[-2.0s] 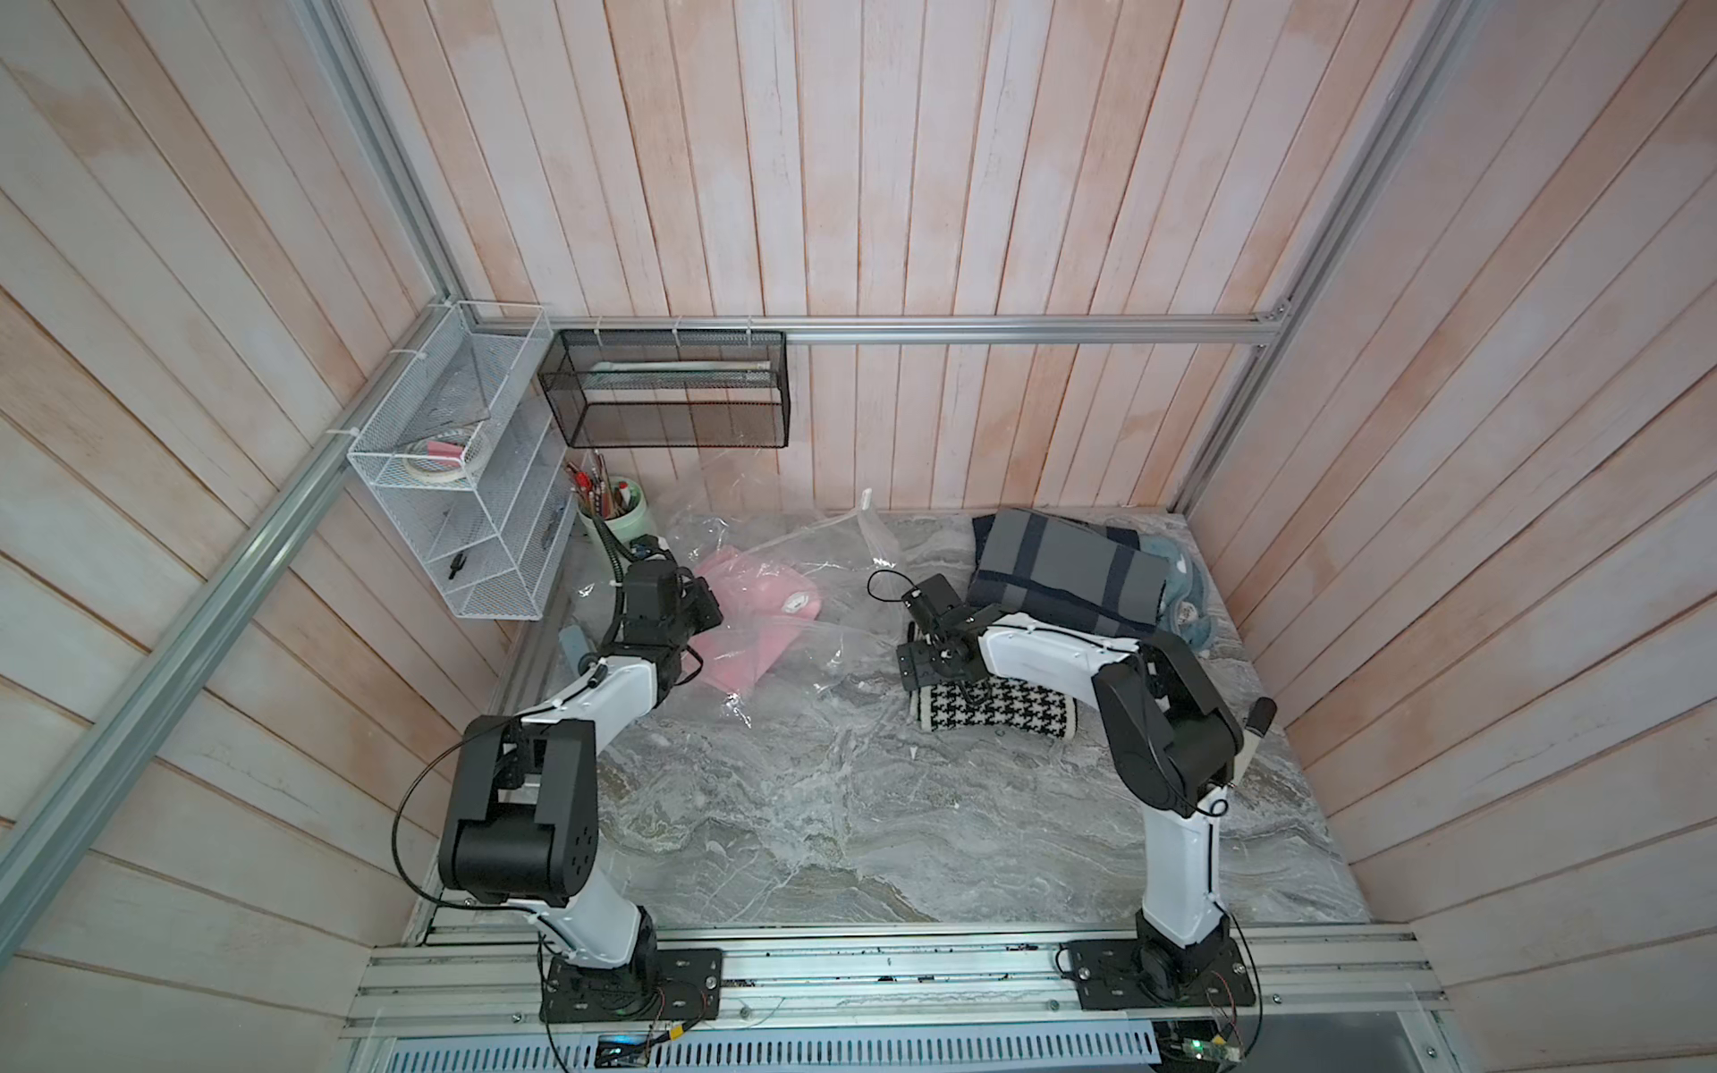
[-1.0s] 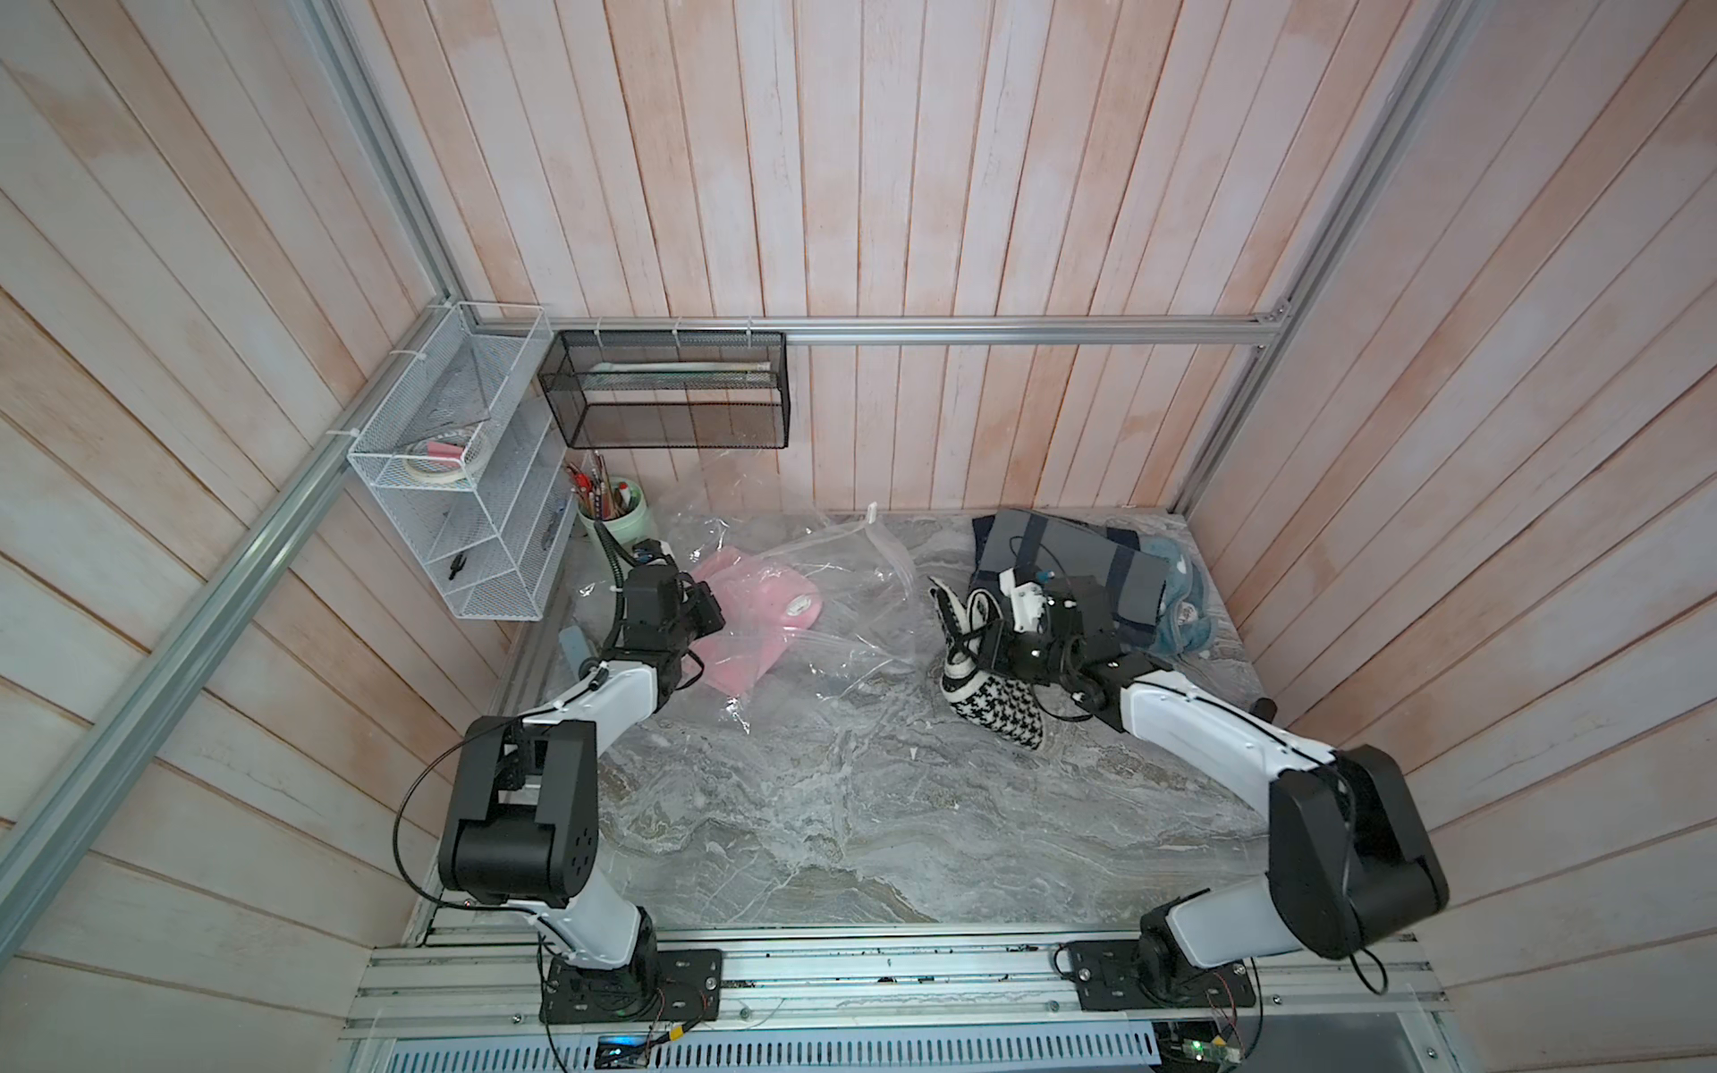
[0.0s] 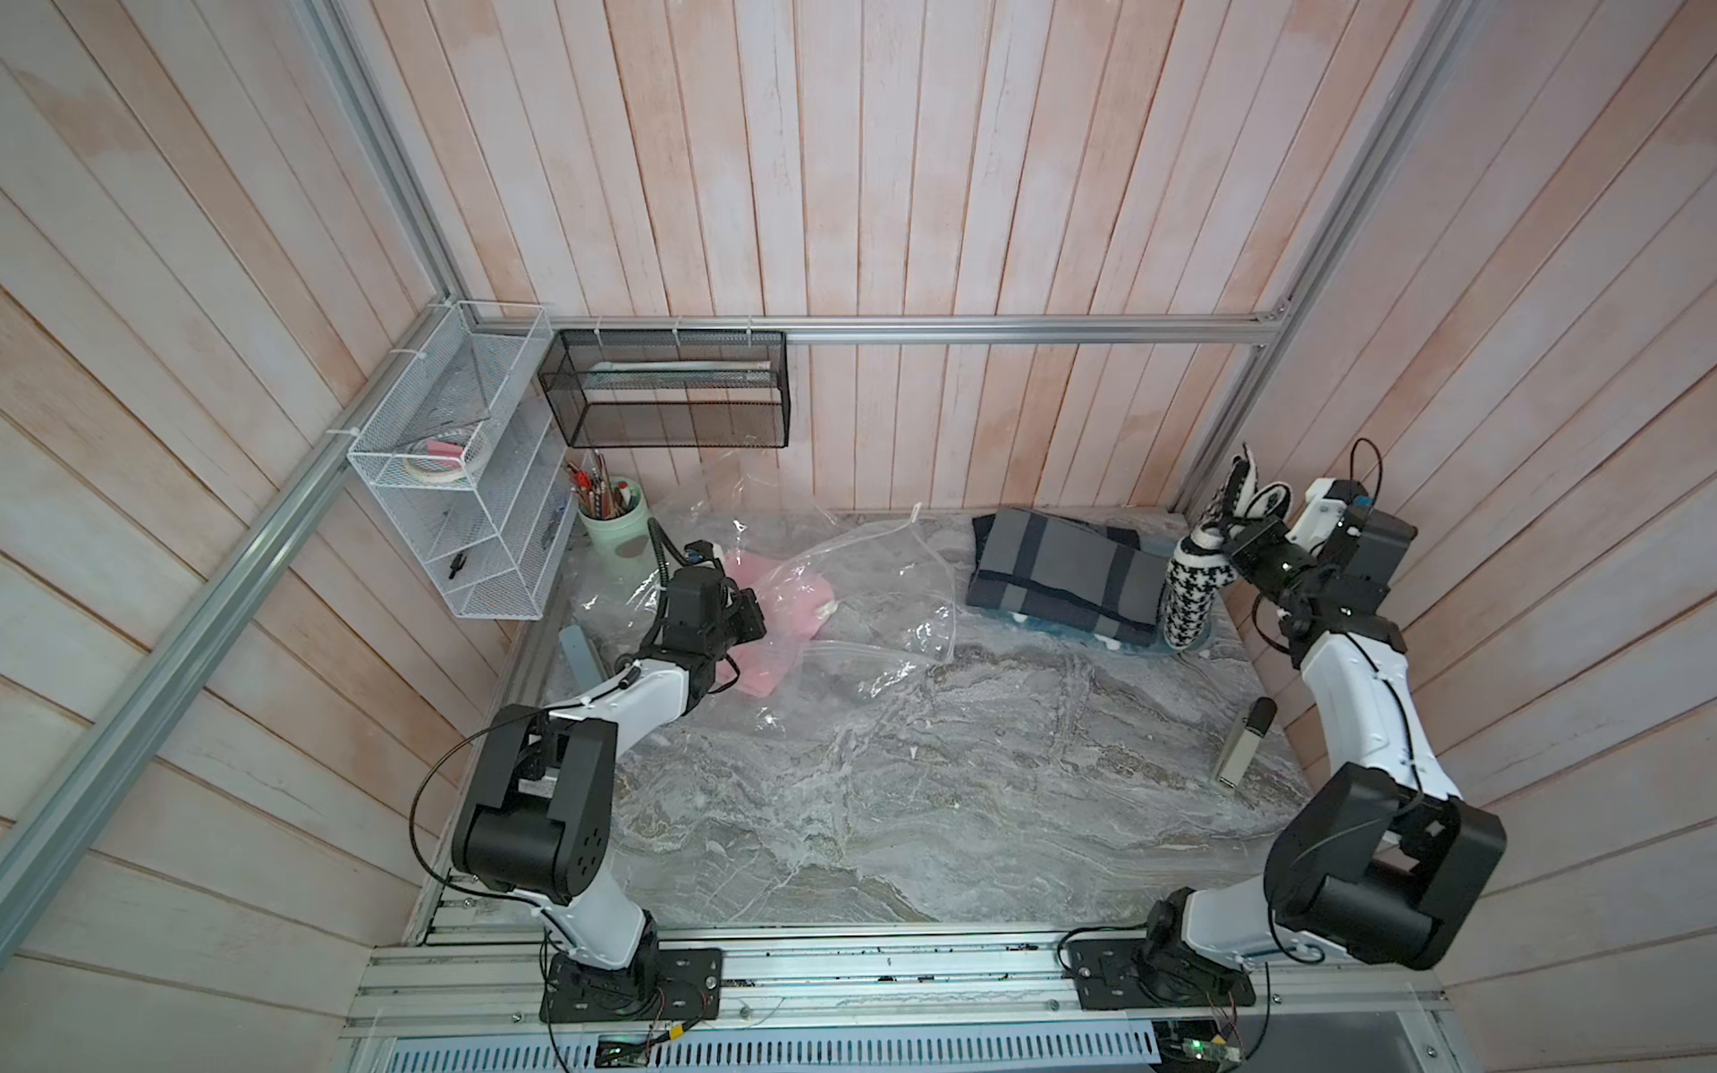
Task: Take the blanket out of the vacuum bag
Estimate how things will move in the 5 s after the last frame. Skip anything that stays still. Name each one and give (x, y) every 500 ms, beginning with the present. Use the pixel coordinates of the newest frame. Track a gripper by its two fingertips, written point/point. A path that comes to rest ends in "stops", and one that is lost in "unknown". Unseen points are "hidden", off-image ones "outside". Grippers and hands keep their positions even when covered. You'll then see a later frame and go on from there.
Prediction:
black and white houndstooth blanket: (1202, 569) (1177, 564) (1153, 560) (1118, 559) (1085, 560) stops
robot's left gripper: (752, 601)/(752, 601) (749, 602)/(749, 602) (747, 598)/(747, 598) (744, 598)/(744, 598) (743, 603)/(743, 603) (751, 615)/(751, 615) (754, 611)/(754, 611) (753, 599)/(753, 599) (801, 534)/(801, 534) (818, 550)/(818, 550) (808, 550)/(808, 550)
robot's right gripper: (1222, 522)/(1226, 526) (1167, 502)/(1173, 505) (1162, 510)/(1169, 513) (1079, 522)/(1085, 523) (1028, 521)/(1064, 531) (1079, 450)/(1147, 421) (1128, 434)/(1189, 398) (1077, 411)/(1133, 382) (925, 547)/(965, 550) (859, 538)/(892, 542) (853, 603)/(883, 616)

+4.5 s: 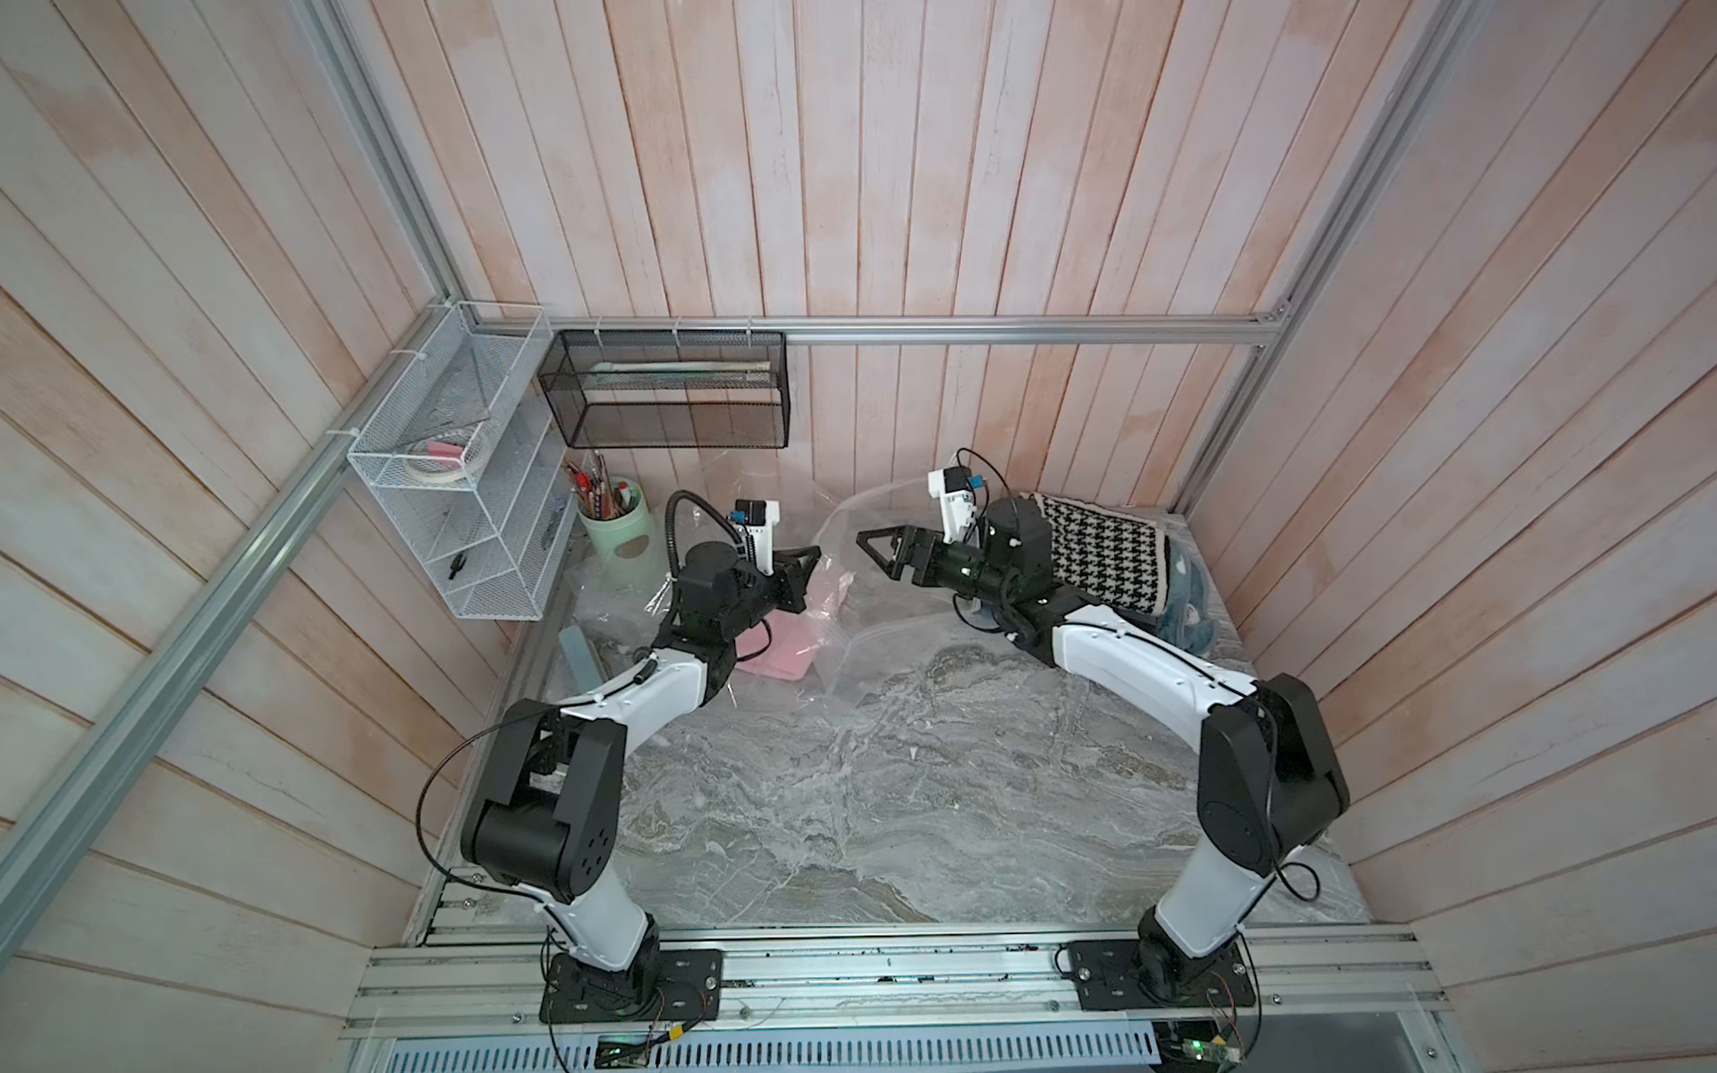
pink blanket: (778, 622) (774, 621) (770, 620) (765, 620) (759, 621) (754, 622) (758, 627) (770, 632) (784, 637) (798, 642) (808, 649)
robot's left gripper: (818, 550)/(818, 550) (808, 550)/(808, 550) (806, 547)/(806, 547) (804, 554)/(804, 554) (813, 557)/(813, 557) (811, 561)/(811, 561) (805, 561)/(805, 561) (798, 570)/(798, 570) (792, 585)/(792, 585) stops
robot's right gripper: (859, 538)/(892, 542) (853, 603)/(883, 616) (830, 612)/(858, 629) (814, 614)/(841, 635) (792, 611)/(817, 637) (771, 595)/(794, 623) (779, 622)/(780, 623) (796, 609)/(797, 610) (815, 632)/(816, 633) (831, 620)/(832, 621) (831, 600)/(833, 601)

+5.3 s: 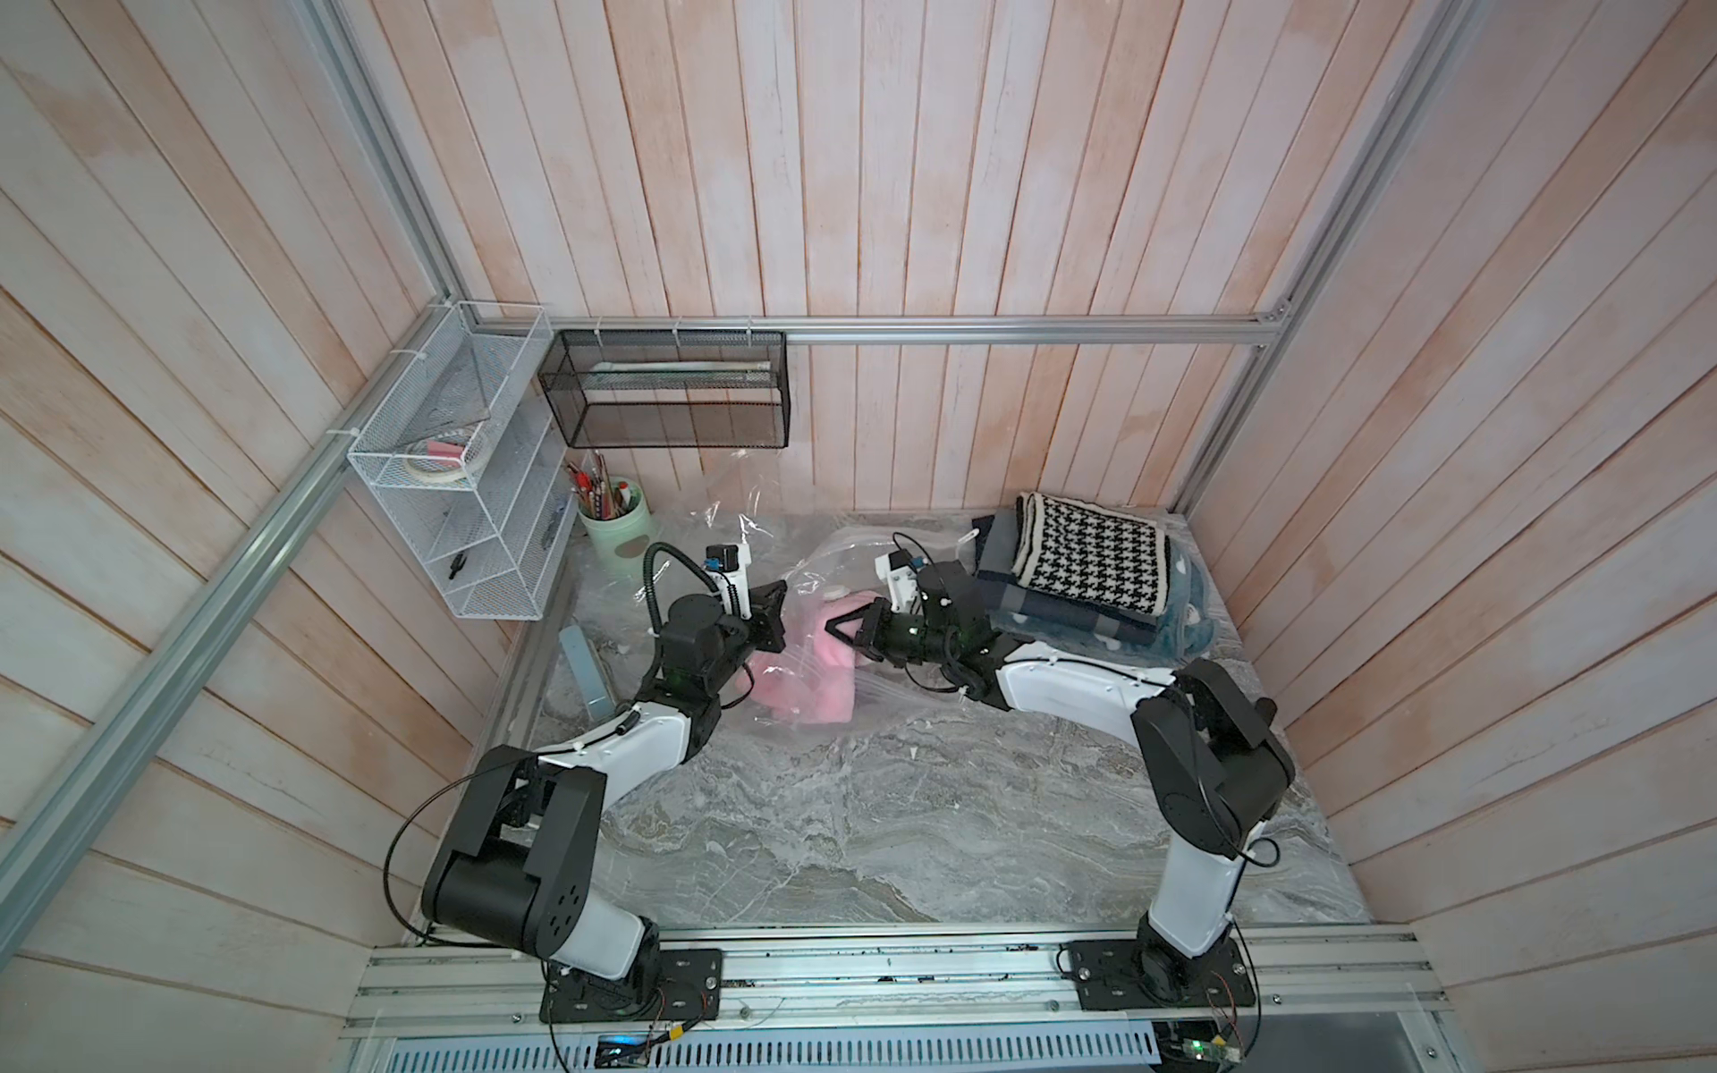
pink blanket: (813, 660) (842, 625) (877, 558) (931, 649) (965, 686) (992, 723) (998, 751) stops
clear plastic vacuum bag: (813, 596) (813, 596) (799, 606) (791, 625) (790, 636) stops
robot's left gripper: (783, 585)/(783, 585) (766, 595)/(766, 595) (769, 611)/(769, 611) (755, 616)/(755, 616) (735, 612)/(735, 612) (711, 604)/(711, 604) (704, 588)/(704, 588) stops
robot's right gripper: (826, 625)/(828, 626) (850, 584)/(851, 585) (900, 510)/(901, 511) (956, 668)/(958, 670) (1007, 718)/(1009, 720) (1041, 760)/(1042, 762) (1042, 777)/(1048, 783) (1003, 756)/(1067, 786) (1009, 739)/(1081, 761) (951, 734)/(1024, 725) (927, 773)/(995, 752)

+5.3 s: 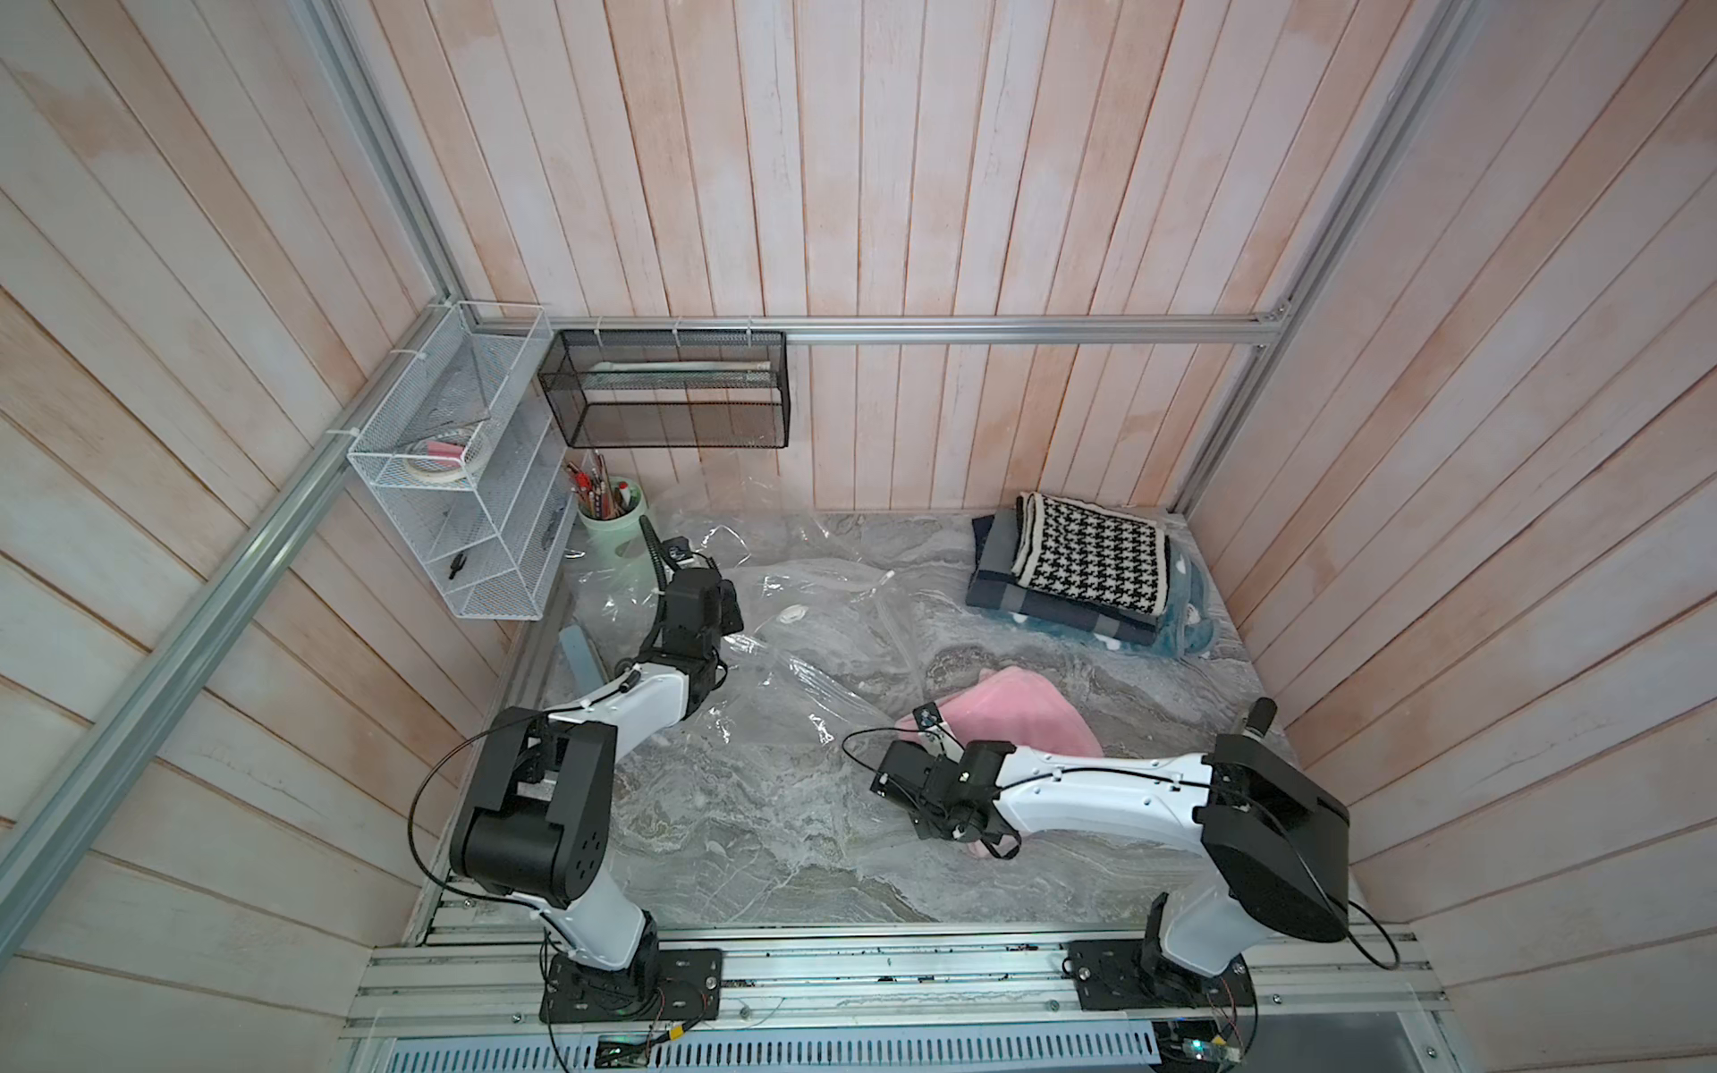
pink blanket: (1003, 756) (1001, 756) (992, 743) (984, 697) (1029, 608) (1150, 542) (1222, 524) (1216, 537) (1190, 538) (1141, 524) (1107, 513)
robot's right gripper: (930, 797)/(994, 771) (935, 798)/(967, 782) (949, 784)/(952, 783) (946, 712)/(949, 711) (1025, 598)/(1027, 599) (1152, 522)/(1154, 524) (1210, 510)/(1213, 512) (1209, 520)/(1212, 522) (1183, 520)/(1186, 522) (1117, 488)/(1120, 490) (1086, 504)/(1088, 505)

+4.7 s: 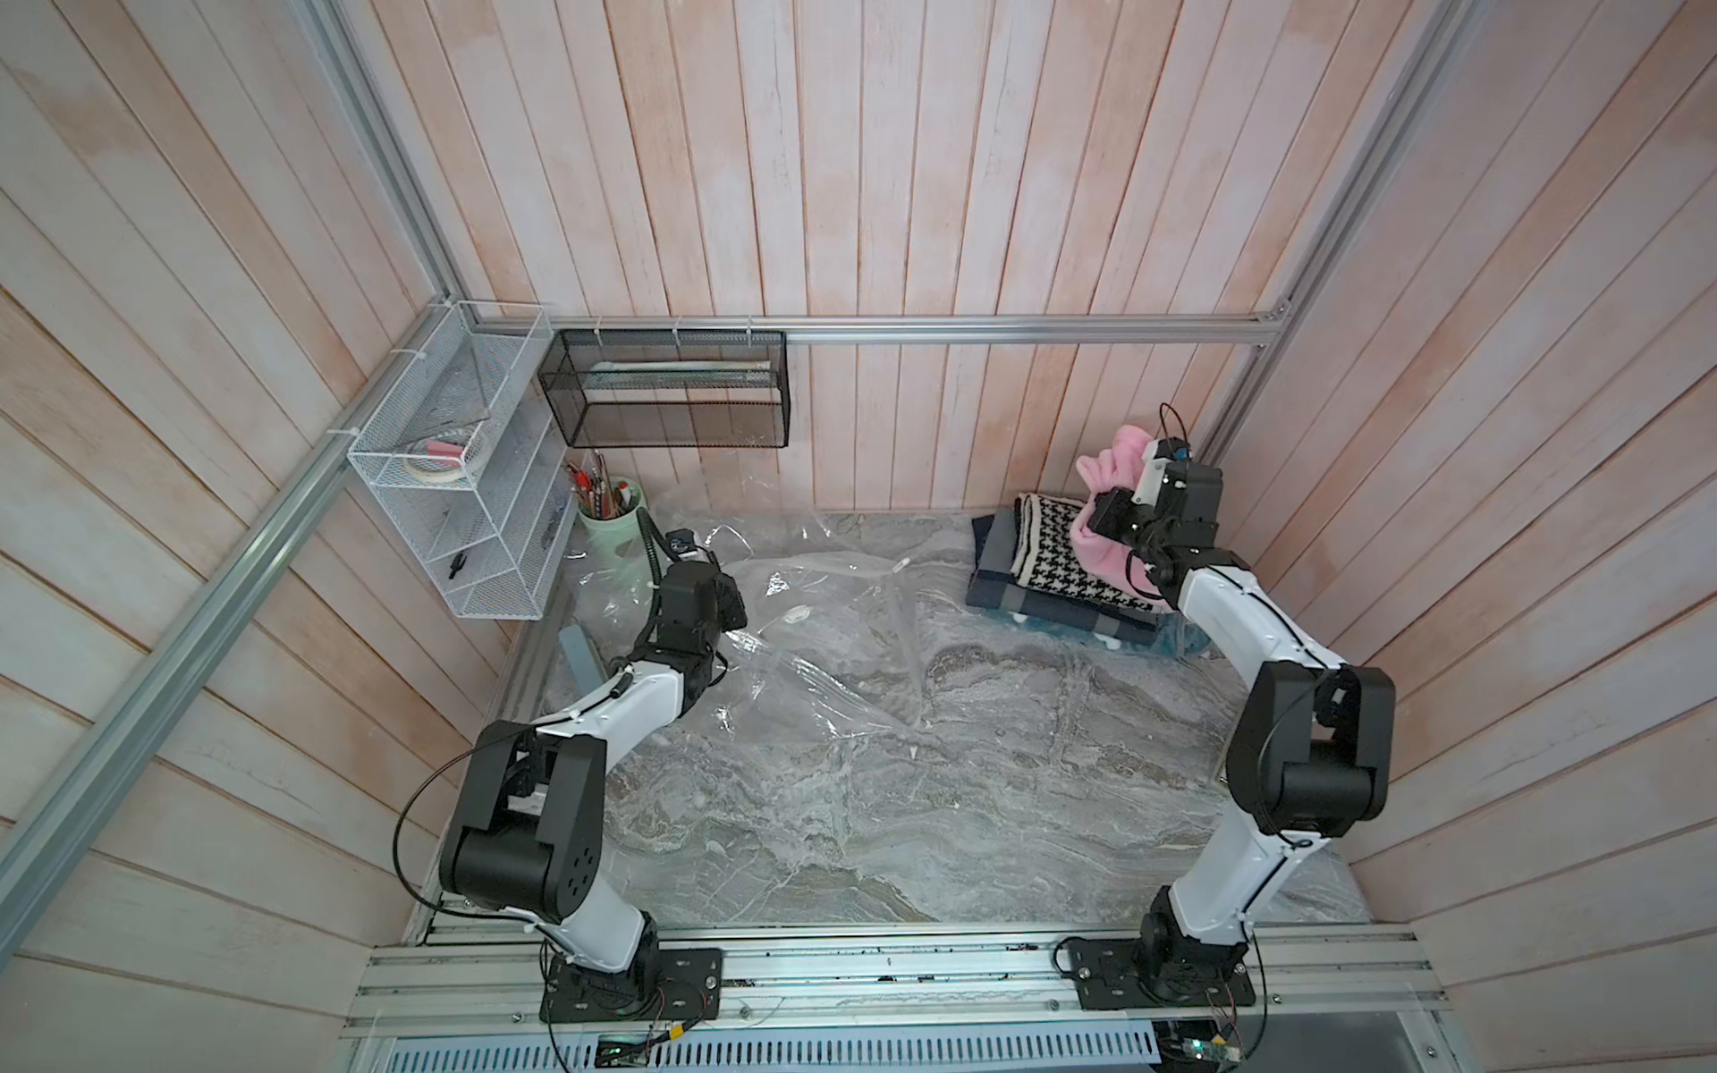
pink blanket: (1119, 518) (1100, 510) (1070, 515) (1103, 518) (1217, 539) (1158, 543) (1109, 528) (1087, 526) stops
robot's left gripper: (715, 584)/(715, 584) (731, 582)/(731, 582) (731, 584)/(731, 584) (732, 584)/(732, 584) (750, 589)/(750, 589) (750, 590)/(750, 590) (748, 588)/(748, 588) (747, 587)/(747, 587) (755, 587)/(755, 587) (774, 578)/(803, 579) (740, 531)/(797, 540)
robot's right gripper: (1097, 497)/(1100, 498) (1074, 491)/(1077, 492) (1028, 510)/(1031, 511) (1086, 507)/(1090, 508) (1222, 518)/(1225, 520) (1120, 529)/(1123, 530) (1069, 506)/(1072, 507) (993, 516)/(1025, 521) (1058, 488)/(1095, 499) (1057, 532)/(1093, 543) (1095, 483)/(1142, 491)

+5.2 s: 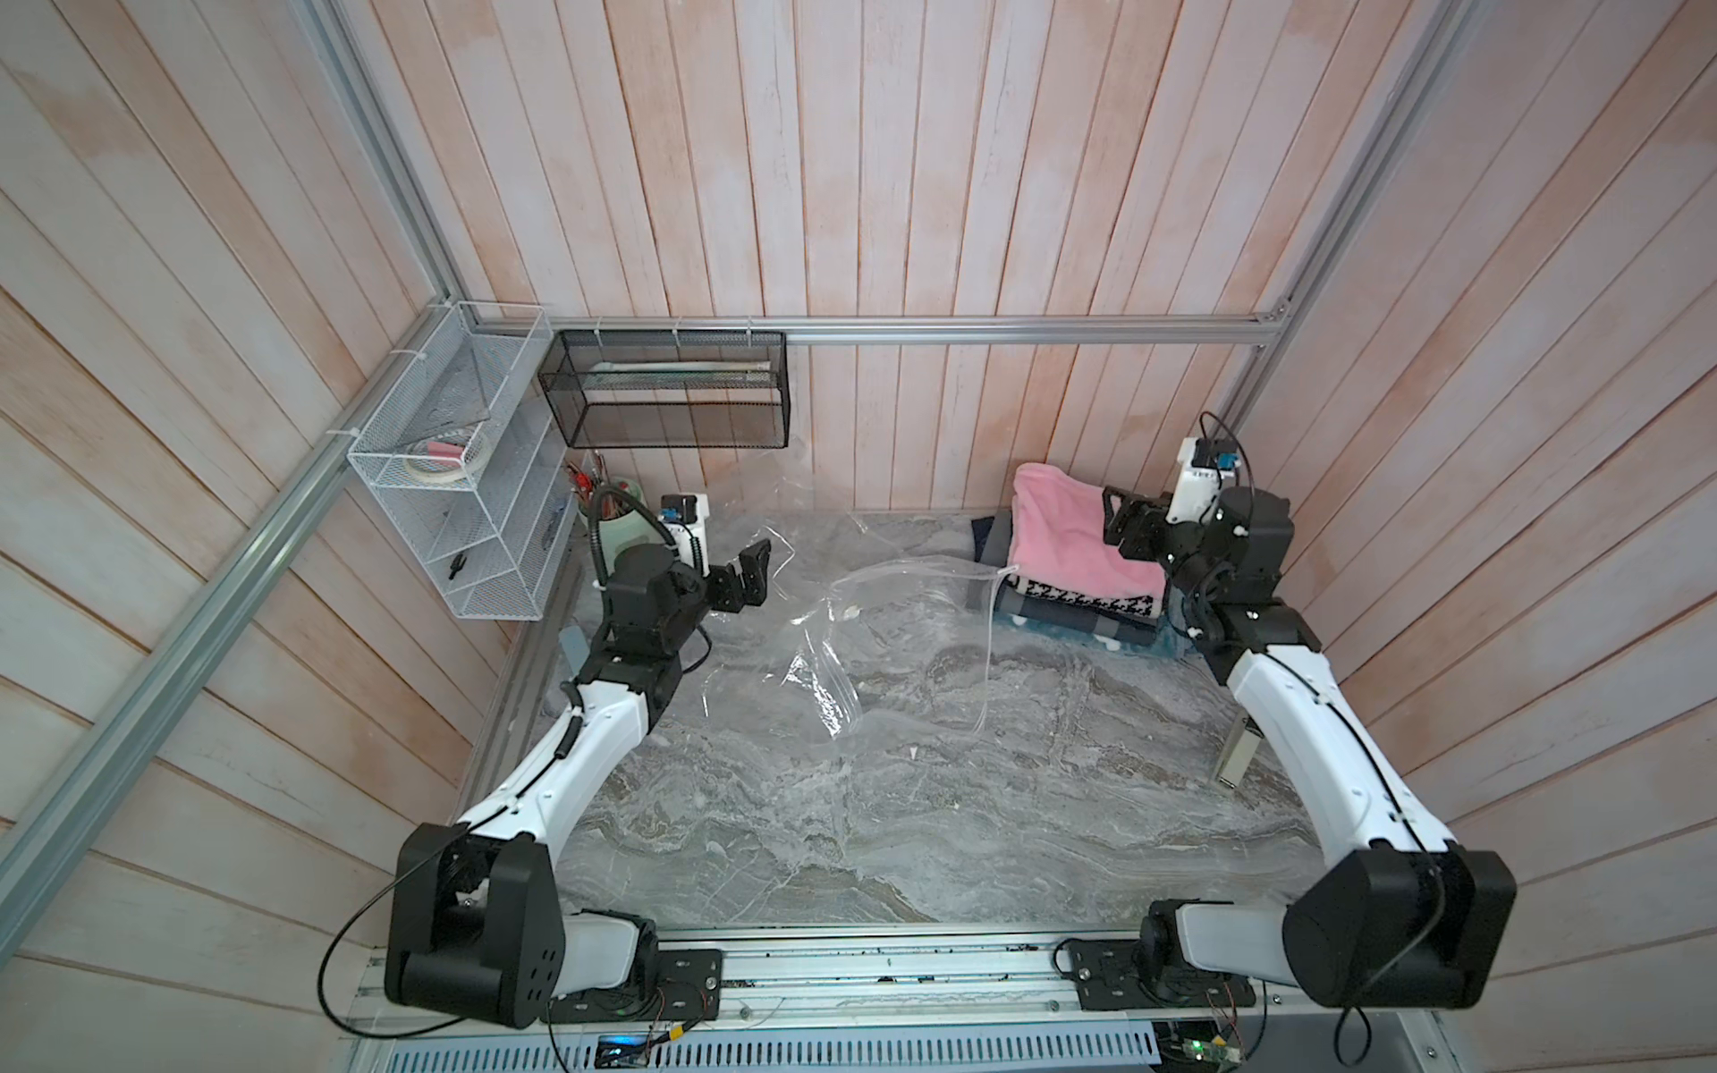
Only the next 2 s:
robot's left gripper: (706, 539)/(769, 545) (630, 650)/(694, 636) (620, 657)/(685, 645) stops
robot's right gripper: (1105, 491)/(1159, 497) (1070, 619)/(1129, 631) (1107, 668)/(1173, 686) (1106, 662)/(1172, 677) (1102, 651)/(1169, 662)

